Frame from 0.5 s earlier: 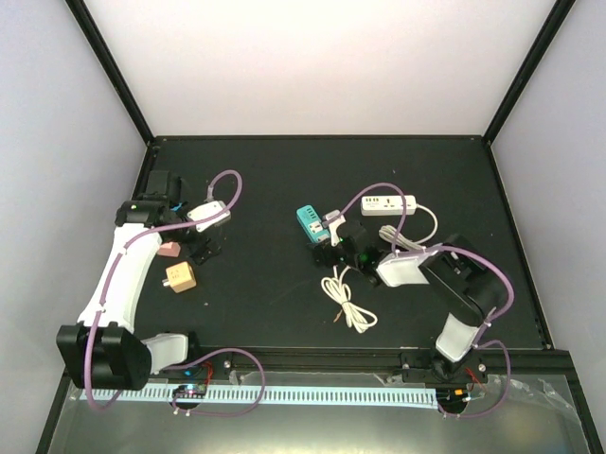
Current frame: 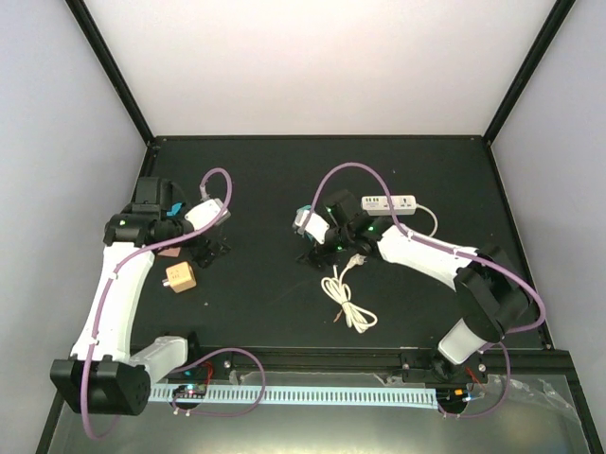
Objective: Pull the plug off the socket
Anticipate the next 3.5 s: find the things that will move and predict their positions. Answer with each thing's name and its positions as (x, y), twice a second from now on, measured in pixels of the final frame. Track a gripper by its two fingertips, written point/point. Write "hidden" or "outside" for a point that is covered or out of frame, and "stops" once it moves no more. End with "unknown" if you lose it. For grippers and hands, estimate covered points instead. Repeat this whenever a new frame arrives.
teal power strip: (317, 232) (320, 233) (322, 233) (342, 232) (359, 233) (370, 235) stops
bundled white cord: (347, 301) (360, 300) (373, 299) (397, 293) (416, 292) (427, 291) stops
white power strip's coiled cord: (407, 240) (407, 240) (407, 240) (411, 244) (418, 240) (422, 237) stops
left gripper: (227, 240)/(230, 249) (233, 248)/(232, 255) (239, 255)/(233, 262) (242, 258)/(236, 264) (236, 246)/(235, 250) (230, 223)/(232, 227) (218, 208)/(219, 214) (206, 212)/(207, 219)
right gripper: (301, 264)/(296, 259) (320, 274)/(321, 273) (338, 284)/(346, 287) (369, 279)/(380, 283) (382, 270)/(392, 272) (380, 245)/(388, 247) (398, 217)/(400, 216) (433, 212)/(428, 202)

